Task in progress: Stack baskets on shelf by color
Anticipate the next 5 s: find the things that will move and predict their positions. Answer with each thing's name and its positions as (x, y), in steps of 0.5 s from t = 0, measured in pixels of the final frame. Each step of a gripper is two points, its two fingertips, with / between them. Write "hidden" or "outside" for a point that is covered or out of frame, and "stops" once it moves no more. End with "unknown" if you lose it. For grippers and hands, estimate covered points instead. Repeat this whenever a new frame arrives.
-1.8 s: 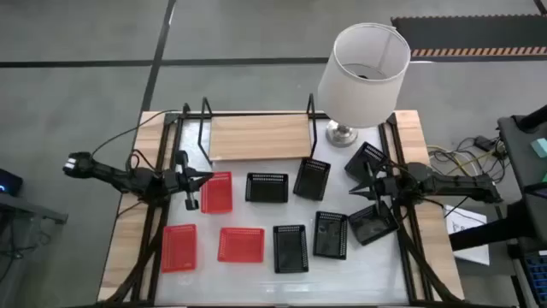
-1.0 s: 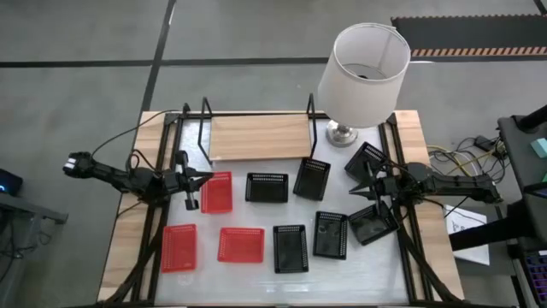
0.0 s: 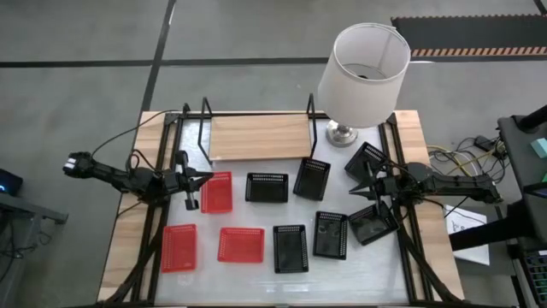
robot's left gripper: (217, 177)/(217, 177) (217, 177)/(217, 177) (212, 172)/(212, 173) (198, 161)/(198, 162) (210, 156)/(210, 156) (244, 161)/(245, 161) (280, 178)/(280, 179) (288, 194)/(288, 194) (288, 191)/(288, 191) (286, 187)/(291, 189) (285, 187)/(292, 190)
robot's right gripper: (347, 194)/(347, 194) (347, 194)/(347, 194) (344, 177)/(344, 177) (344, 177)/(344, 177) (354, 166)/(354, 166) (357, 164)/(357, 164) (354, 168)/(354, 168) stops

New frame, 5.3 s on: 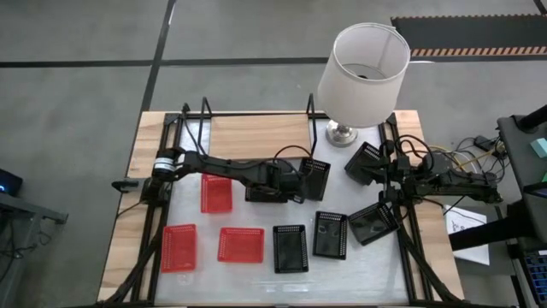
black plastic basket: (267, 187) (267, 187) (267, 185) (267, 183) (272, 167) (256, 141) (234, 136) stops
robot's left gripper: (284, 187)/(291, 190) (283, 191)/(290, 194) (283, 194)/(287, 195) (281, 198)/(281, 198) (272, 187)/(272, 187) (247, 159)/(247, 159) (229, 155)/(229, 155) (230, 151)/(230, 151) (229, 149)/(229, 152) (246, 143)/(247, 147) (267, 144)/(267, 144)

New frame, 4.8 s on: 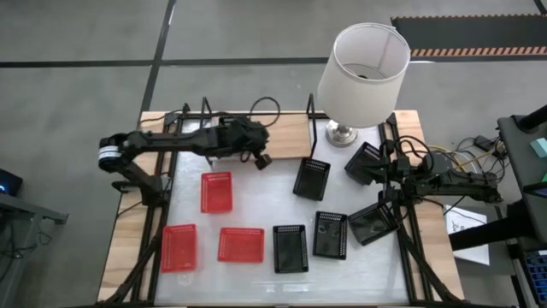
robot's left gripper: (267, 140)/(268, 141) (256, 139)/(256, 139) (250, 137)/(250, 137) (251, 136)/(251, 136) (273, 160)/(273, 160) (269, 191)/(269, 191) (252, 178)/(252, 178) (243, 169)/(243, 169) (240, 166)/(240, 166) stops
robot's right gripper: (353, 169)/(353, 169) (353, 169)/(353, 169) (353, 169)/(353, 169) (353, 169)/(353, 169) (354, 168)/(354, 168) (338, 177)/(338, 177) (316, 188)/(316, 188) (301, 196)/(301, 196) (304, 202)/(305, 197) (304, 203)/(305, 193) (304, 197)/(304, 196)

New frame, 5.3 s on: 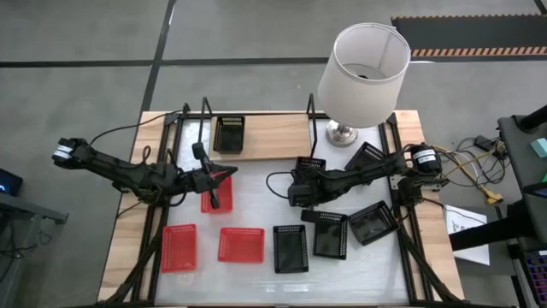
black plastic basket: (309, 177) (290, 173) (276, 156) (264, 135) stops
robot's left gripper: (237, 168)/(237, 168) (227, 165)/(227, 165) (224, 164)/(224, 164) (224, 164)/(224, 164) (224, 164)/(224, 164) (224, 164)/(224, 164) (224, 164)/(224, 164) (224, 164)/(224, 164) (228, 165)/(228, 165) (240, 171)/(240, 171) (250, 189)/(250, 189)
robot's right gripper: (303, 197)/(303, 196) (288, 195)/(288, 195) (264, 158)/(264, 158) (261, 151)/(261, 151) (260, 150)/(260, 150) (260, 152)/(260, 149) (261, 149)/(261, 146) (259, 150)/(259, 146) (270, 171)/(270, 169) (292, 201)/(292, 201) (314, 197)/(314, 197)

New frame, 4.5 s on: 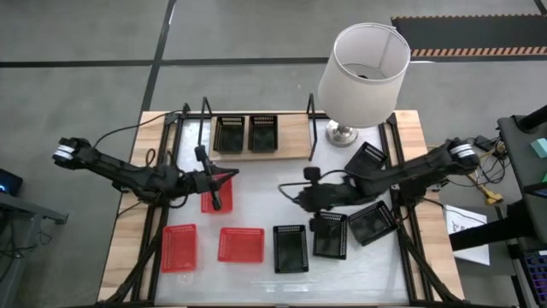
red plastic basket: (216, 192) (216, 192) (216, 192) (216, 192) (216, 192) (216, 192) (217, 192) (239, 185) (269, 171) (286, 152) (291, 135)
robot's left gripper: (240, 171)/(240, 171) (250, 189)/(250, 189) (244, 202)/(244, 205) (222, 207)/(222, 215) (220, 208)/(219, 216) (216, 207)/(215, 215) (213, 209)/(212, 212) (227, 206)/(227, 206) (261, 190)/(261, 190) (275, 169)/(275, 169) (284, 149)/(284, 149)
robot's right gripper: (292, 201)/(292, 201) (314, 197)/(314, 197) (325, 188)/(325, 188) (337, 182)/(337, 182) stops

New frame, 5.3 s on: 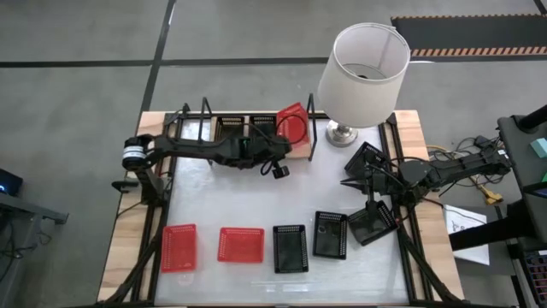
robot's left gripper: (287, 145)/(287, 145) (290, 146)/(290, 146) (290, 145)/(291, 147) (291, 145)/(292, 147) (281, 159)/(282, 162) (252, 152)/(253, 155) (242, 152)/(243, 155) stops
robot's right gripper: (341, 182)/(341, 182) (341, 182)/(341, 182) (341, 181)/(341, 181) (341, 182)/(341, 182) (328, 178)/(328, 178) (295, 174)/(295, 174) (278, 148)/(278, 148) (278, 136)/(278, 136) (279, 139)/(279, 139) (285, 129)/(285, 129) (286, 124)/(286, 124)

